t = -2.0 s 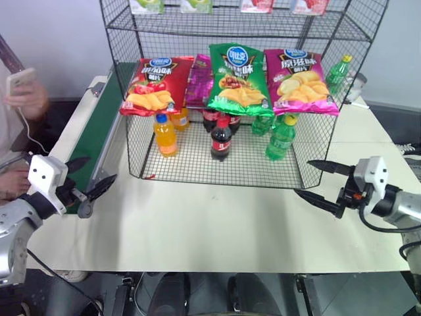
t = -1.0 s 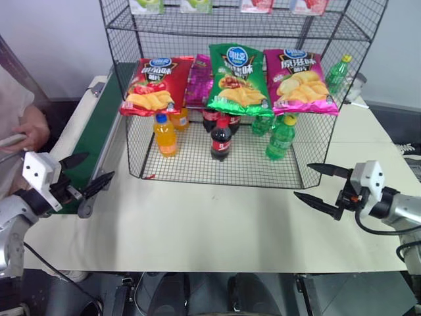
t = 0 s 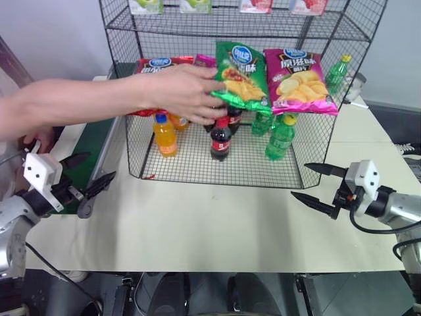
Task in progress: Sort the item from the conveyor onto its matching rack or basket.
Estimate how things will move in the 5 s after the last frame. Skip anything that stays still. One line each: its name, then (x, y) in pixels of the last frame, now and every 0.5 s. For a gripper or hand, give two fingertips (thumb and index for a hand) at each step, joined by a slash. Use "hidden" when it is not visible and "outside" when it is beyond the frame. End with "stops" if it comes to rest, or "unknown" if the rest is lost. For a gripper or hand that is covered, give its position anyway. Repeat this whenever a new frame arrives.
green chip bag: (241, 76) hidden hidden (27, 111) (31, 95) (41, 54) (88, 49) (123, 79) (115, 86) (107, 96) (99, 110)
white smartphone: (33, 149) (33, 130) (33, 106) hidden hidden (18, 112) (20, 133) (28, 138) (31, 131) (35, 124) hidden
left gripper: (91, 153)/(116, 172) (92, 153)/(117, 172) (93, 154)/(118, 173) (92, 155)/(117, 174) (92, 156)/(117, 174) (91, 153)/(117, 172) (90, 152)/(116, 171) (89, 154)/(115, 173) (84, 157)/(111, 174) (73, 161)/(103, 177) (49, 172)/(84, 187)
right gripper: (304, 165)/(290, 192) (302, 165)/(289, 192) (300, 165)/(287, 193) (298, 166)/(286, 193) (298, 166)/(285, 193) (298, 167)/(285, 194) (297, 167)/(285, 194) (296, 167)/(284, 194) (289, 165)/(279, 193) (273, 163)/(265, 194) (243, 161)/(241, 195)
hand on the left: (218, 70)/(226, 86) outside outside (41, 84)/(54, 80) (20, 75)/(28, 72) (9, 37)/(13, 40) (65, 37)/(70, 47) (106, 91)/(111, 101) (54, 138)/(58, 150) (21, 165)/(25, 177) (29, 148)/(36, 153)
hand on the right: (24, 141)/(32, 154) (27, 123)/(28, 132) (29, 102)/(23, 105) (30, 97)/(23, 102) (36, 94)/(29, 103) (22, 105)/(12, 118) (16, 125)/(12, 139) (20, 129)/(21, 143) (25, 125)/(20, 138) (26, 114)/(18, 125) (9, 87)/(1, 96)

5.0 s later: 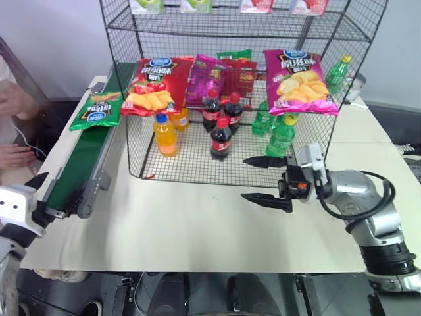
green chip bag: (99, 110) (91, 128) (82, 145) (75, 161) (72, 170) (68, 180) (64, 177) (67, 171) (71, 165) (80, 163) (123, 160)
left gripper: (49, 172)/(84, 187) (18, 171)/(58, 190) (32, 170)/(59, 196) (30, 167)/(56, 194) (31, 169)/(61, 195) (50, 197)/(78, 219) (41, 180)/(67, 204) (49, 174)/(71, 195) (66, 180)/(71, 185) (64, 172)/(70, 176) (99, 170)/(105, 174)
right gripper: (243, 161)/(241, 195) (241, 160)/(238, 194) (238, 162)/(236, 196) (239, 164)/(237, 197) (240, 163)/(238, 196) (242, 160)/(239, 193) (245, 161)/(242, 193) (246, 160)/(242, 193) (246, 159)/(241, 192) (242, 158)/(238, 190) (238, 162)/(236, 188)

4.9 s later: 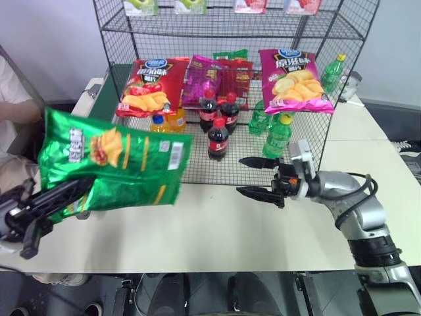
green chip bag: (112, 163) (168, 148) (194, 151) (198, 157) (201, 153) (212, 128) (210, 89) (222, 80) (227, 75) (219, 76) (214, 80)
left gripper: (89, 172)/(95, 177) (139, 158)/(144, 160) (162, 161)/(168, 162) (172, 164)/(178, 166) (162, 161)/(171, 167) (129, 152)/(143, 164) (124, 141)/(145, 157) (125, 142)/(148, 158) (127, 144)/(150, 159) (130, 145)/(153, 160) (132, 148)/(155, 163)
right gripper: (238, 161)/(236, 188) (236, 169)/(236, 187) (229, 173)/(224, 192) (218, 176)/(213, 184) (217, 174)/(212, 178) (229, 146)/(226, 150) (244, 88)/(241, 93) (244, 83)/(242, 89) (243, 77)/(240, 83) (233, 72)/(230, 78) (224, 75)/(221, 82)

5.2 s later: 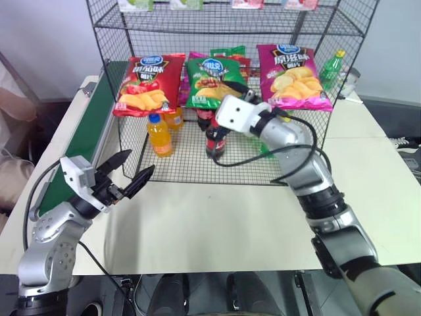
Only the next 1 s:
green chip bag: (214, 83) (224, 74) (221, 78)
right gripper: (222, 81)/(218, 88) (228, 79)/(210, 106) (215, 76)/(197, 103)

